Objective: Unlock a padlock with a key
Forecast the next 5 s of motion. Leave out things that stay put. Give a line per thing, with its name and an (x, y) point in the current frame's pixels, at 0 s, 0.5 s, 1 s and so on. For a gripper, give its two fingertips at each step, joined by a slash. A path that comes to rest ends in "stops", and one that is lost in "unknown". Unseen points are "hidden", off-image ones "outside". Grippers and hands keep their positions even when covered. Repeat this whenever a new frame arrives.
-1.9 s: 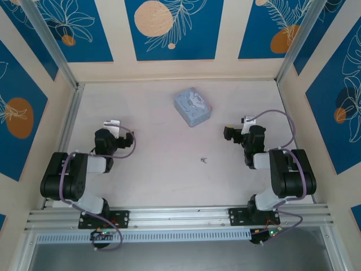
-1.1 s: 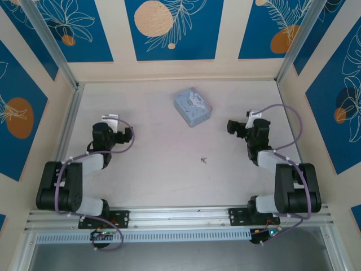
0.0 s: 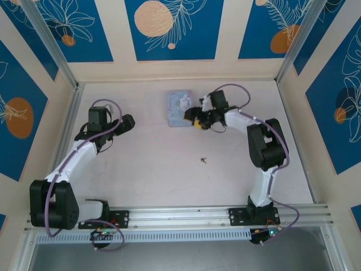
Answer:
light blue tin box: (180, 108) (179, 109) (179, 109) (179, 109) (173, 123) (166, 135) (170, 135) (175, 135) (179, 135) (180, 136) (184, 137)
small padlock: hidden (192, 113) (192, 113) (192, 113) (186, 128) (173, 147) (174, 148) (176, 149) (178, 150) (179, 151) (183, 152)
robot's left gripper: (113, 127)/(130, 119) (127, 122)/(143, 115) (143, 123)/(160, 117) (152, 128)/(169, 122) (146, 136)/(163, 128) (140, 138)/(157, 130) (146, 136)/(163, 129) (157, 127)/(174, 122) (161, 130)/(177, 125) (162, 134)/(178, 129) (156, 137)/(173, 131)
robot's right gripper: (186, 117)/(195, 123) (190, 96)/(199, 102) (192, 72)/(200, 79) (181, 84)/(188, 90) (181, 100)/(187, 105) (179, 119)/(185, 123) (182, 127)/(189, 132) (196, 124)/(204, 130) (200, 129)/(209, 135) (206, 145)/(216, 151) (206, 155)/(214, 158)

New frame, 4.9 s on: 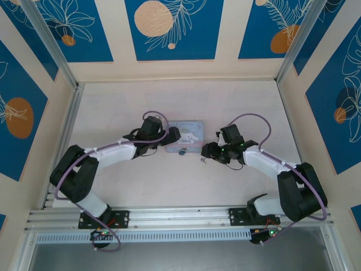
small metal keys on a ring: (204, 160) hidden hidden hidden (194, 178) (194, 178) hidden hidden (194, 178) hidden hidden
robot's left gripper: (161, 137)/(177, 132) (144, 140)/(162, 134) (141, 141)/(158, 134) (142, 142)/(159, 135) (144, 141)/(161, 134) (146, 141)/(163, 134) (147, 140)/(164, 133) (148, 140)/(165, 133) (148, 140)/(165, 133) (148, 141)/(165, 134) (154, 141)/(170, 134)
robot's right gripper: (206, 152)/(215, 156) (203, 158)/(210, 159) (202, 158)/(205, 158) (195, 169)/(199, 168) (196, 164)/(205, 164) (194, 177)/(202, 176) (195, 176)/(202, 175) (193, 174)/(201, 174) (192, 172)/(199, 172) (196, 172)/(197, 172) (197, 157)/(197, 157)

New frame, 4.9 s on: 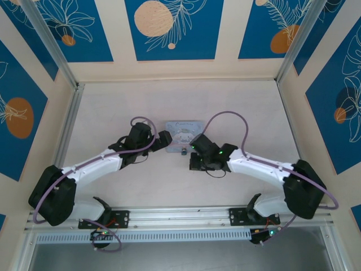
small metal keys on a ring: hidden hidden hidden (186, 129) (179, 129) (175, 126) (175, 126) (176, 127) (178, 127) (179, 128) (183, 129)
robot's left gripper: (152, 142)/(168, 135) (165, 136)/(175, 127) (176, 132)/(182, 125) (174, 132)/(180, 123) (169, 133)/(171, 122) (174, 128)/(172, 117) (176, 123)/(173, 115) (175, 123)/(173, 116) (174, 122)/(174, 119) (174, 122)/(174, 122) (178, 115)/(178, 115)
robot's right gripper: (196, 161)/(196, 161) (200, 134)/(201, 134) (195, 124)/(195, 124) (193, 128)/(193, 128) (184, 125)/(184, 126) (178, 120)/(178, 120) (180, 122)/(180, 122) (183, 122)/(183, 123) (184, 123)/(184, 123) (186, 122)/(186, 125) (207, 120)/(212, 129)

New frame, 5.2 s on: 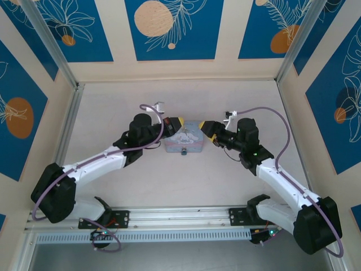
robot's right gripper: (203, 123)/(207, 129) (192, 121)/(195, 124) (184, 120)/(186, 123) (183, 118)/(184, 120) (183, 118)/(184, 120) (183, 121)/(184, 122) (183, 120)/(184, 122) (184, 121)/(184, 121) (185, 122)/(185, 122) (188, 122)/(188, 122) (191, 122)/(191, 122)

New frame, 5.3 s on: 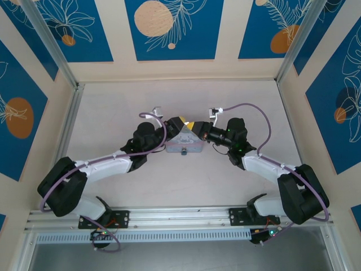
small metal keys on a ring: (186, 125) (186, 126) (186, 126) (186, 126) (186, 126) (186, 126) (185, 127) (185, 127) (185, 127) (187, 128) (198, 134)
robot's left gripper: (180, 119)/(183, 117) (182, 118)/(184, 117) (183, 117)/(183, 117) (183, 117)/(183, 117) (183, 117)/(183, 117) (183, 117)/(183, 117) (184, 116)/(184, 116) (184, 116)/(184, 116) (183, 116)/(183, 116) (174, 120)/(181, 114) (158, 150)/(171, 147)
robot's right gripper: (190, 122)/(190, 122) (189, 123)/(189, 123) (194, 118)/(197, 122) (192, 117)/(193, 121) (188, 119)/(190, 122) (189, 119)/(189, 121) (188, 120)/(189, 121) (188, 121)/(189, 121) (189, 121)/(189, 121) (192, 124)/(192, 124) (205, 131)/(205, 131)

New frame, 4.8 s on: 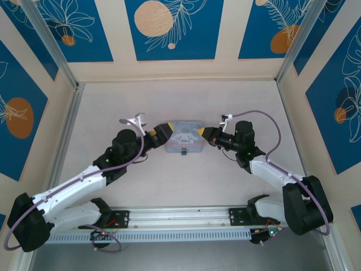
light blue tin box: (184, 137) (184, 137) (184, 137) (186, 134) (188, 133) (188, 133) (189, 131) stops
robot's left gripper: (160, 129)/(170, 123) (165, 159)/(180, 159) (178, 154)/(192, 157) (183, 149)/(197, 152) (188, 147)/(199, 149) (189, 146)/(199, 146) (191, 146)/(199, 146) (192, 145)/(199, 144) (194, 146)/(201, 145) (194, 145)/(199, 145) (198, 144)/(199, 144)

